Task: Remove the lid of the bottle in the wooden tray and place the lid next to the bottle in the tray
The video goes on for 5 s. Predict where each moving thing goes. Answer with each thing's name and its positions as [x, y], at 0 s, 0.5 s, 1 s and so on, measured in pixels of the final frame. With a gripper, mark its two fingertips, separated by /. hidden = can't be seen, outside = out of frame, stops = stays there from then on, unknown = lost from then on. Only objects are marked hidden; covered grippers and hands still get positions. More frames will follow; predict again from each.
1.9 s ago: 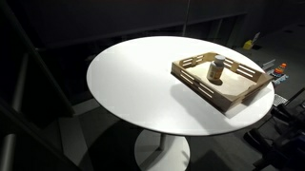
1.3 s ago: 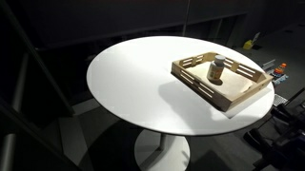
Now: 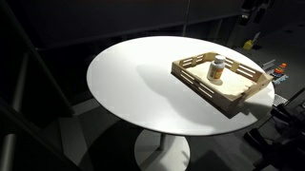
white bottle lid: [220, 58] [220, 58] [220, 58] [220, 58] [220, 58] [220, 58] [220, 58] [220, 58] [220, 58] [220, 55] [221, 51]
gripper: [257, 24]/[244, 26] [246, 29]/[234, 32] [245, 29]/[233, 33] [234, 43]/[223, 47] [226, 53]/[215, 58] [225, 56]/[215, 61] [224, 58]/[216, 62] [224, 58]/[216, 62] [223, 57]/[217, 60] [222, 55]/[217, 57] [222, 51]/[217, 53]

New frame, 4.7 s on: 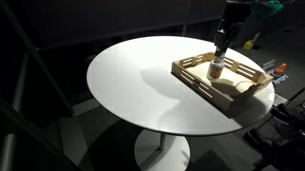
white bottle lid: [220, 54] [221, 49] [226, 44] [229, 46] [225, 54] [223, 59] [221, 62] [219, 62] [219, 63] [219, 63] hidden
gripper: [222, 53]/[217, 56] [223, 50]/[218, 52] [229, 44]/[224, 46] [231, 46]/[225, 48] [228, 54]/[222, 56] [227, 60]/[221, 62] [224, 61]/[219, 64] [222, 62]/[216, 65] [221, 63]/[216, 65] [223, 62]/[218, 64] [226, 59]/[216, 63]

